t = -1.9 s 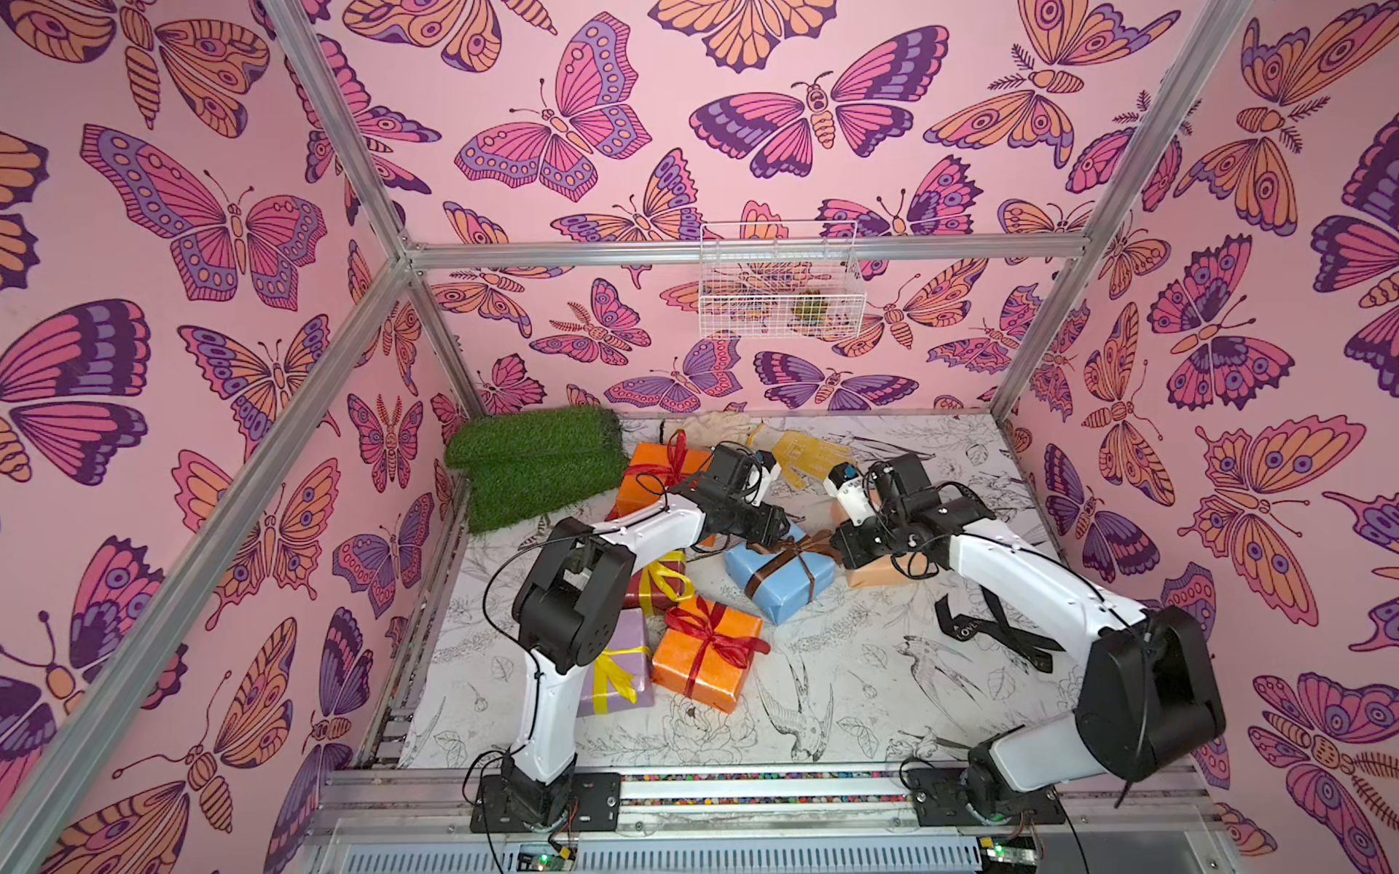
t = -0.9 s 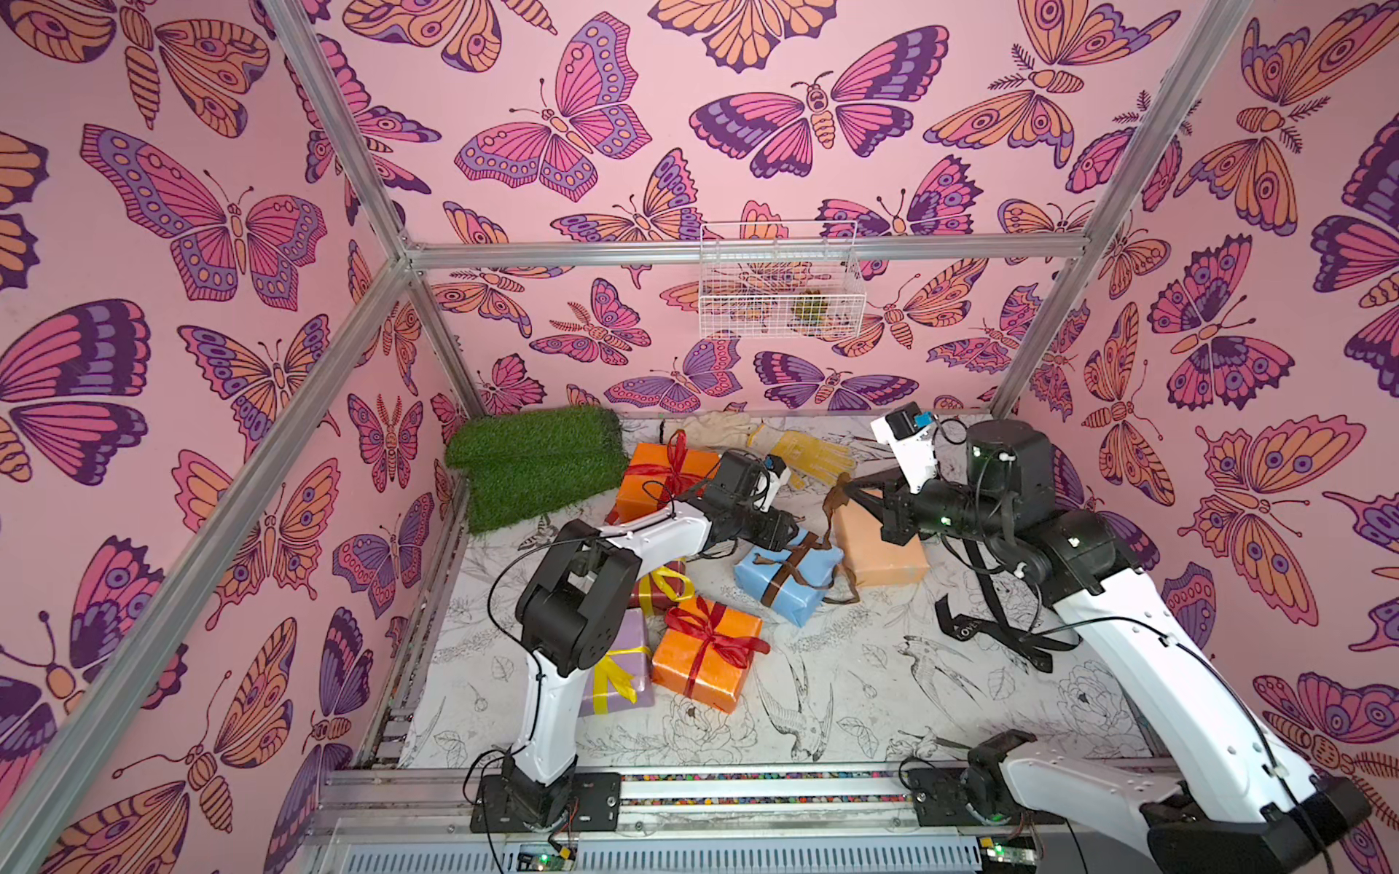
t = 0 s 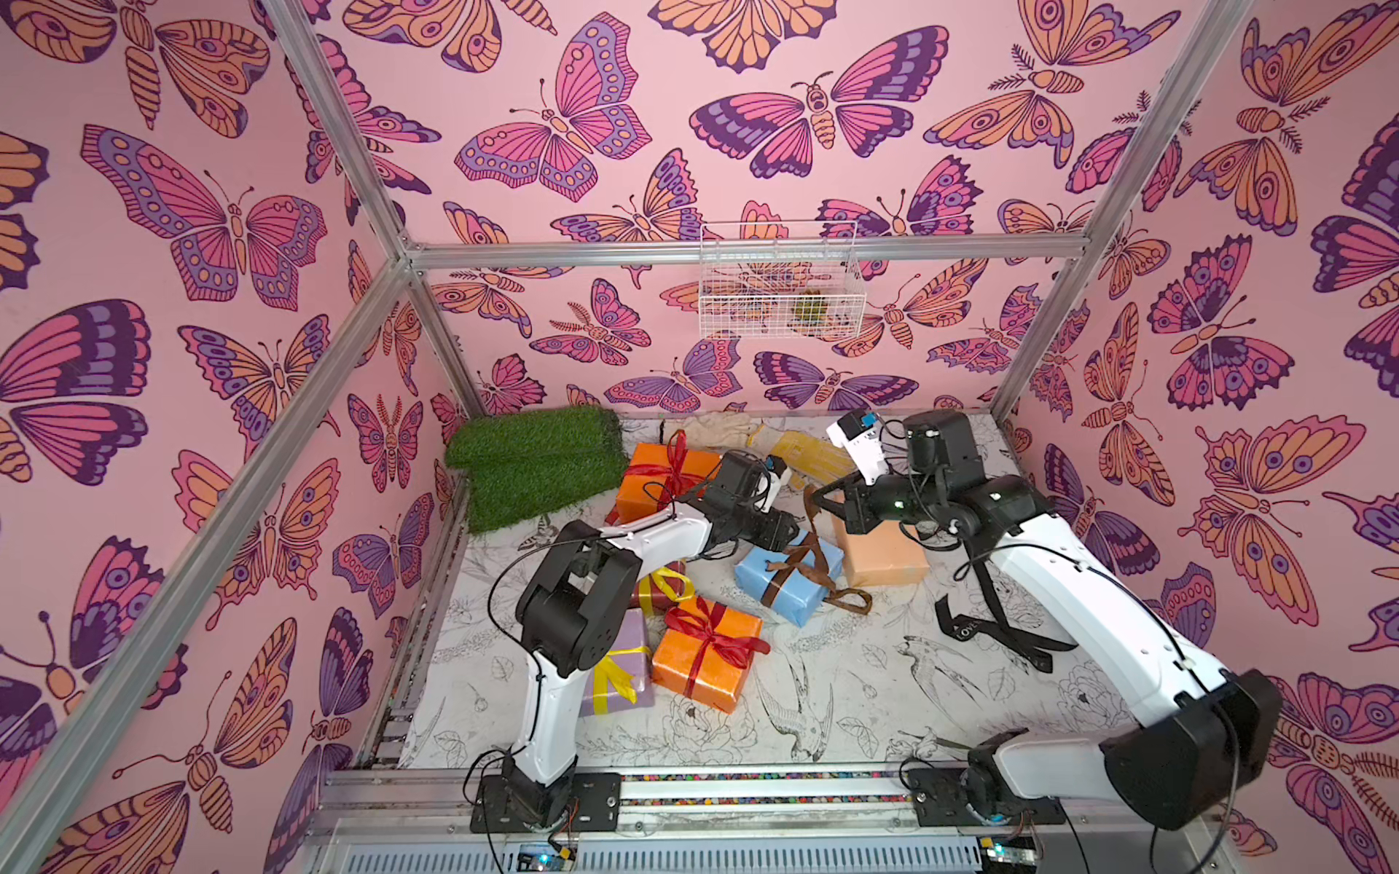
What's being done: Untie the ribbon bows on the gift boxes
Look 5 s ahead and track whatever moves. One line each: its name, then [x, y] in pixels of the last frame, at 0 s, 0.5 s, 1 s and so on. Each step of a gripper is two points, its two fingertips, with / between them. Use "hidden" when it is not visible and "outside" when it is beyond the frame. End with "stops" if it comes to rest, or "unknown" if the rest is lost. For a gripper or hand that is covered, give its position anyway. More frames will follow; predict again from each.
robot's right gripper: [813, 497]/[813, 497] [824, 461]/[855, 454] [815, 566]/[830, 558] [792, 575]/[805, 567] [789, 571]/[804, 562] [794, 570]/[810, 560] [797, 566]/[812, 557] [800, 570]/[809, 564] [813, 568]/[813, 567] [866, 550]/[866, 550] [933, 567]/[970, 566]

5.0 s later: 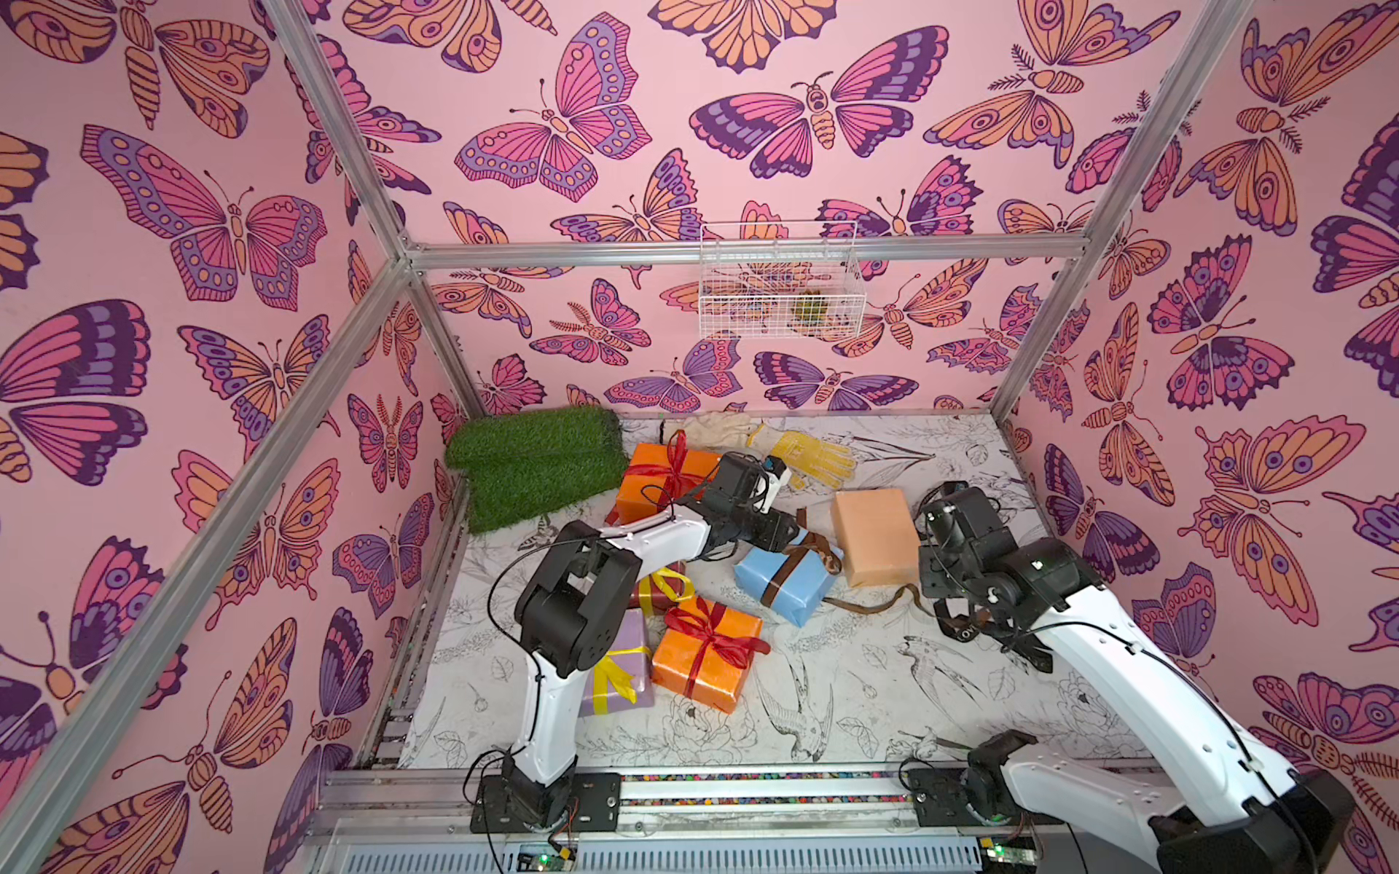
robot's right gripper: [927, 567]/[962, 566] [812, 551]/[832, 549] [792, 563]/[809, 561] [772, 572]/[791, 569] [775, 566]/[785, 564] [783, 564]/[783, 564] [783, 529]/[783, 529] [778, 561]/[800, 556] [779, 567]/[800, 566] [776, 566]/[794, 565] [782, 563]/[785, 563]

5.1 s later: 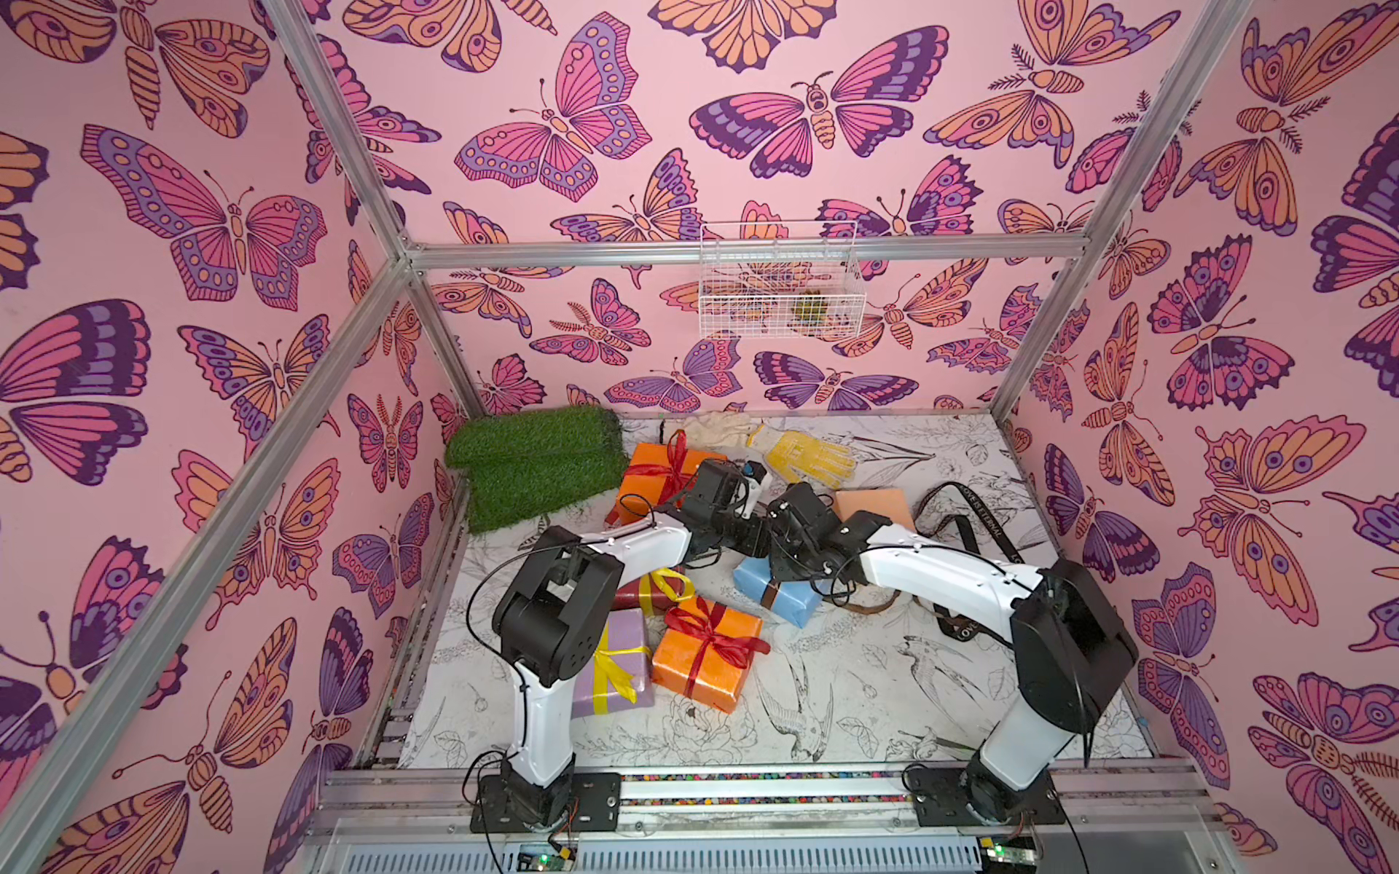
light blue gift box: [787, 579] [787, 581] [787, 582] [787, 583] [787, 583] [787, 583] [787, 584] [788, 586] [795, 586] [809, 589] [818, 594]
brown ribbon: [824, 575] [825, 576] [826, 578] [826, 579] [826, 579] [826, 579] [826, 579] [825, 578] [821, 570] [815, 553] [809, 530]
robot's right gripper: [783, 562]/[783, 562] [778, 560]/[778, 560] [782, 539]/[782, 539] [783, 556]/[806, 554] [794, 575]/[817, 576] [789, 570]/[803, 571] [792, 567]/[792, 567] [787, 549]/[788, 549] [790, 520]/[790, 520] [807, 466]/[808, 466] [819, 434]/[819, 434]

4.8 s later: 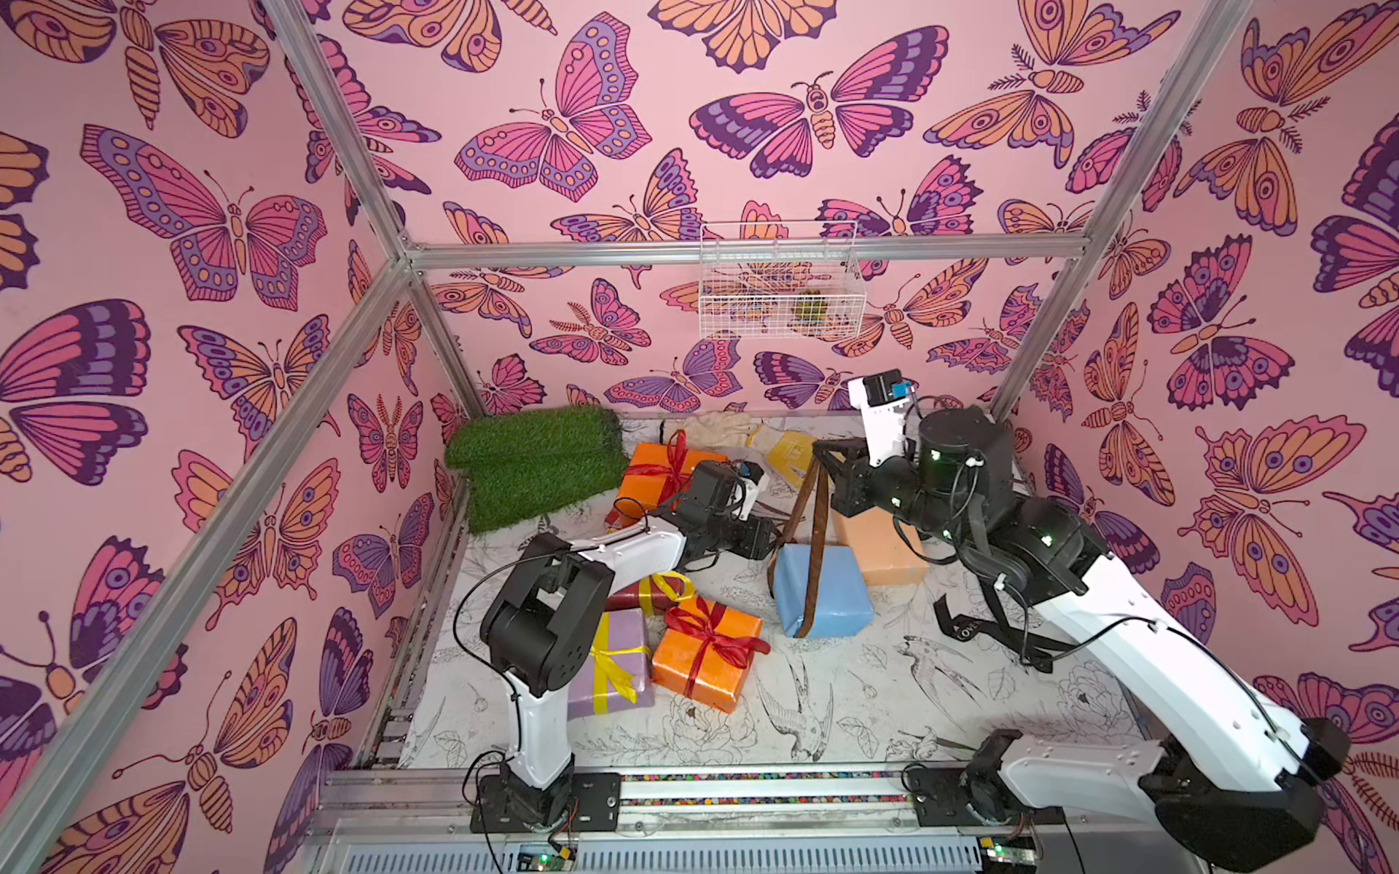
brown ribbon: [809, 540] [810, 519] [841, 489] [969, 440] [1073, 493] [998, 559] [986, 576] stops
robot's left gripper: [759, 531]/[783, 539] [760, 531]/[784, 539] [759, 533]/[783, 541] [759, 531]/[783, 540] [760, 527]/[784, 536] [756, 523]/[789, 536] [754, 519]/[791, 536] [751, 521]/[790, 539] [741, 541]/[782, 559] [756, 585]/[794, 598] [764, 582]/[789, 587]
robot's right gripper: [814, 447]/[815, 446] [825, 420]/[825, 420] [878, 374]/[879, 374] [1058, 273]/[1059, 273] [1230, 212]/[1231, 212] [1063, 363]/[1064, 363] [988, 440]/[989, 441] [943, 468]/[961, 476] [871, 476]/[909, 481] [845, 592]/[875, 592] [821, 588]/[842, 589]

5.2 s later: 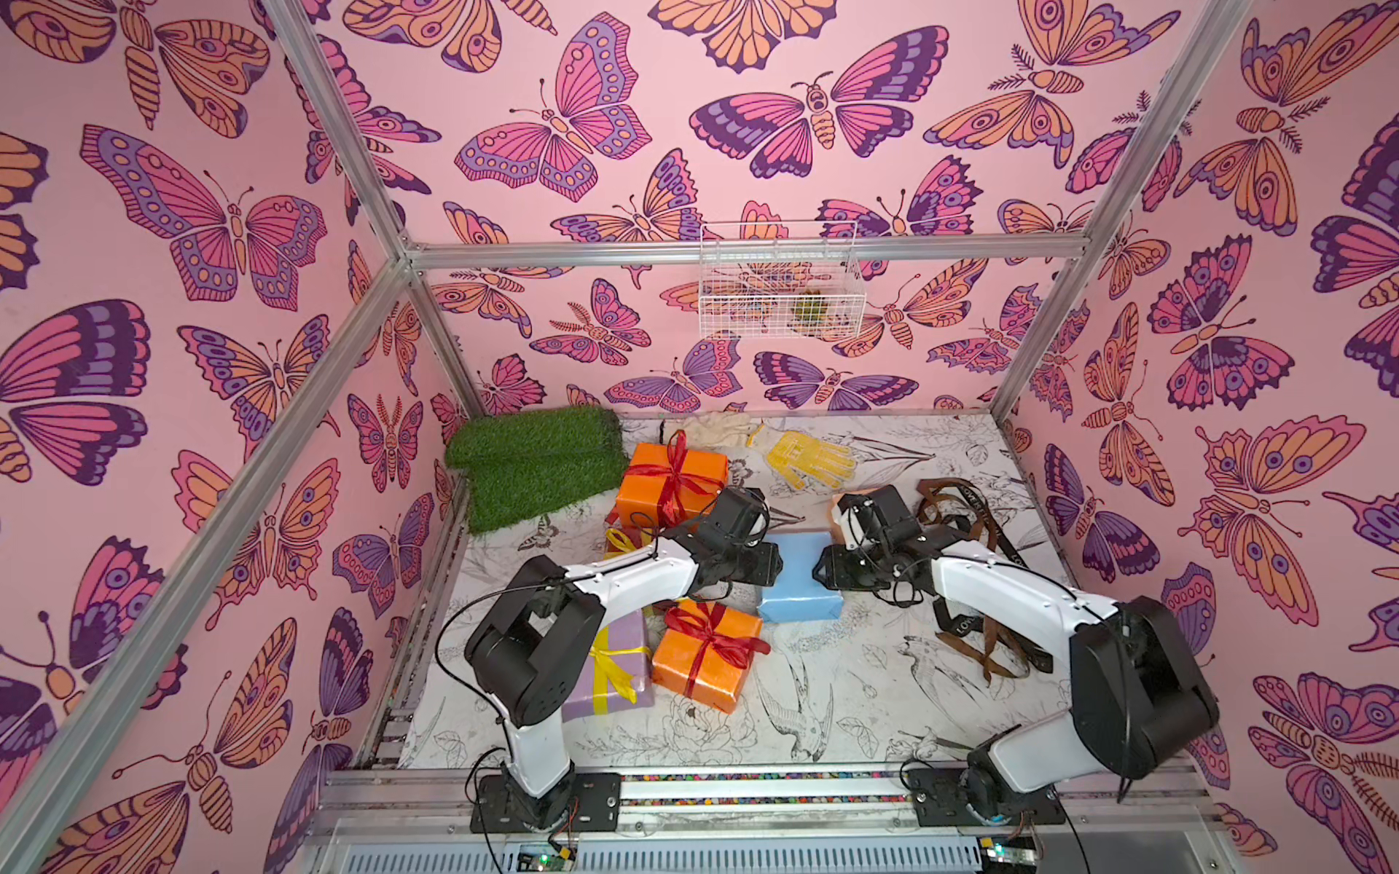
light blue gift box: [800, 577] [798, 533] stops
small orange gift box with red bow: [706, 653] [706, 653] [706, 653] [706, 653] [706, 653] [715, 655] [737, 660] [766, 655] [789, 647] stops
robot's left gripper: [761, 564]/[784, 568] [764, 522]/[786, 524] [750, 517]/[791, 524] [684, 542]/[728, 550] [648, 610]/[694, 618] [662, 634]/[706, 643] [694, 641]/[736, 646] [731, 646]/[770, 650] [752, 621]/[791, 626] [745, 620]/[783, 630] [762, 579]/[800, 592]
robot's right gripper: [813, 575]/[834, 576] [810, 523]/[829, 525] [823, 505]/[853, 506] [793, 567]/[819, 563] [769, 606]/[793, 602] [768, 616]/[793, 613] [783, 645]/[801, 645] [799, 646]/[816, 648] [822, 604]/[844, 607] [844, 649]/[862, 655] [841, 650]/[854, 658]

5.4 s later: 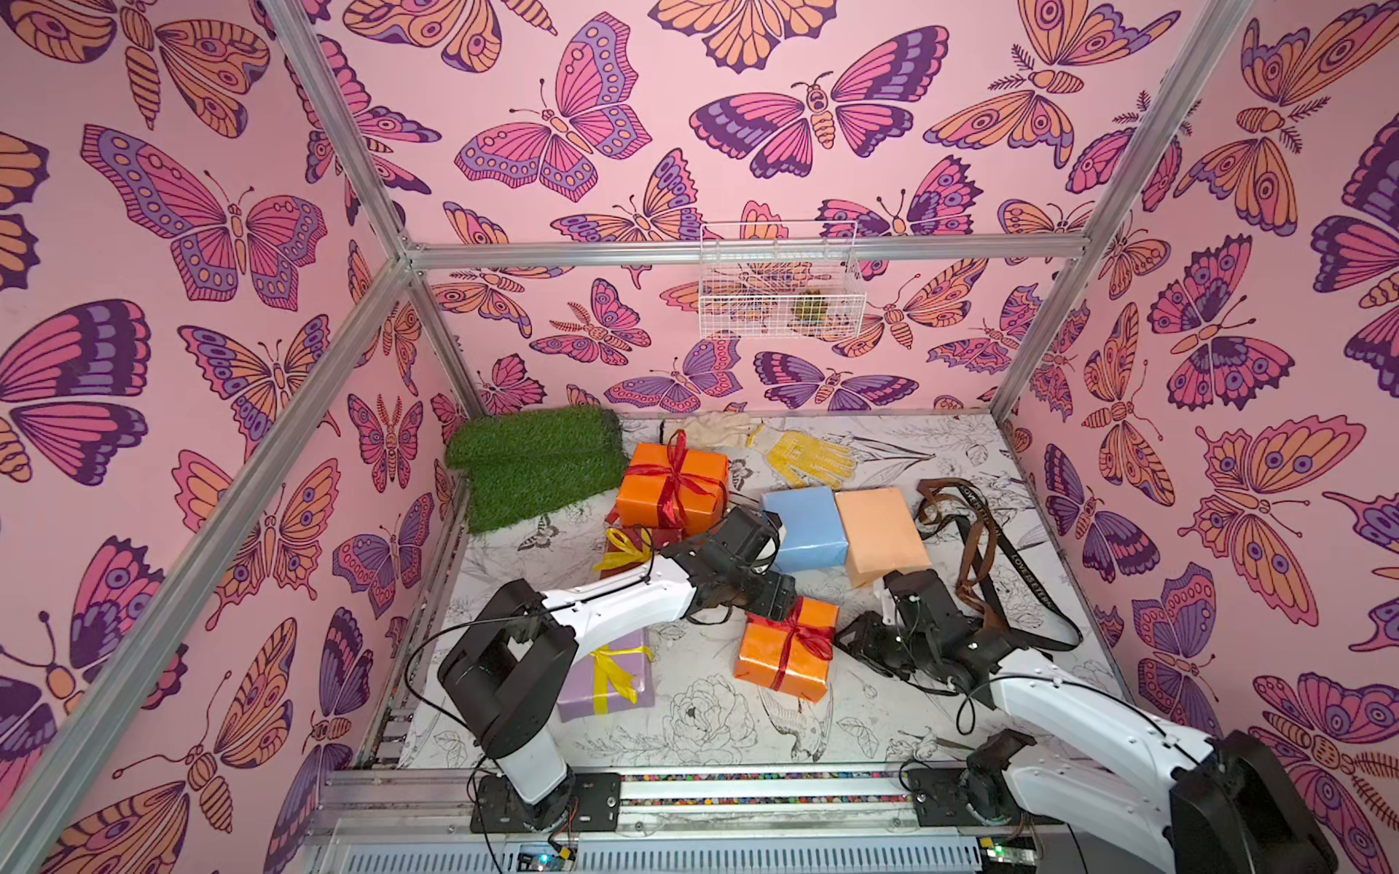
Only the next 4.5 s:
small orange gift box with red bow: [787, 645] [785, 640] [785, 640] [785, 640] [785, 640] [785, 640] [785, 640] [785, 640] [806, 619] [811, 610]
robot's left gripper: [760, 588]/[796, 601] [738, 601]/[776, 612] [737, 603]/[774, 614] [736, 603]/[774, 615] [733, 607]/[770, 618] [732, 607]/[769, 618] [731, 607]/[769, 618] [731, 607]/[769, 618] [731, 604]/[769, 615] [732, 596]/[769, 607]
robot's right gripper: [833, 640]/[846, 648] [826, 607]/[844, 618] [834, 610]/[850, 624] [832, 614]/[850, 637] [832, 606]/[842, 628] [825, 604]/[831, 622] [837, 606]/[840, 614] [834, 590]/[835, 590] [817, 534]/[817, 534] [811, 540]/[811, 540]

